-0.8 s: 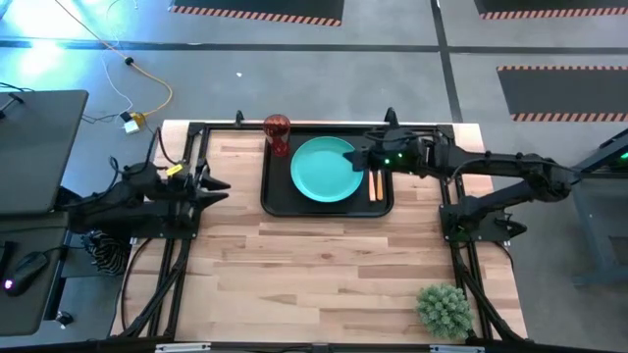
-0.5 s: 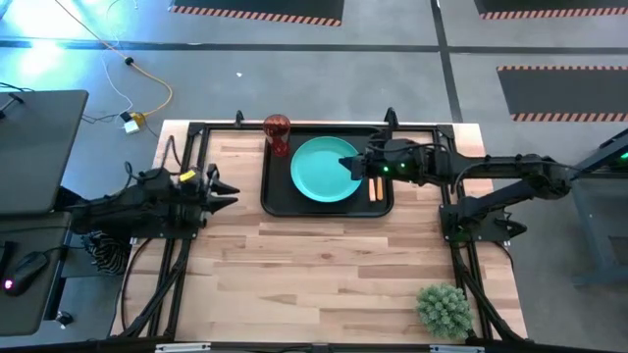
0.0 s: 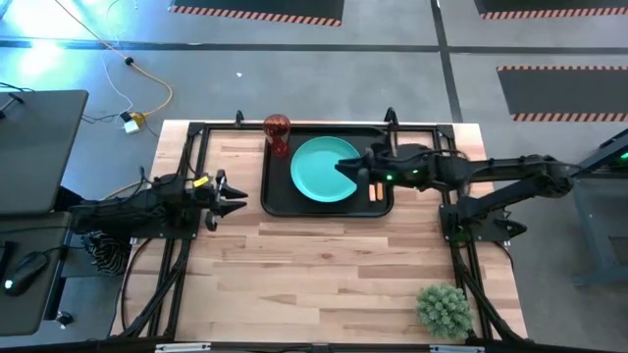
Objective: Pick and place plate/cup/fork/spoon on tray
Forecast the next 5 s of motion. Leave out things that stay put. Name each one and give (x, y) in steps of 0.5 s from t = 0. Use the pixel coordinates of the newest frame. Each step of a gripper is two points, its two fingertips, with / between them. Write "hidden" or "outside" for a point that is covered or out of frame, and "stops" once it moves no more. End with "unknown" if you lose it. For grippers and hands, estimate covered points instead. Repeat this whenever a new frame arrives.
robot's right gripper: (336, 166)/(340, 162) (377, 155)/(378, 147) (398, 174)/(398, 166) (403, 198)/(401, 191) (401, 212)/(398, 204) (399, 219)/(396, 212) stops

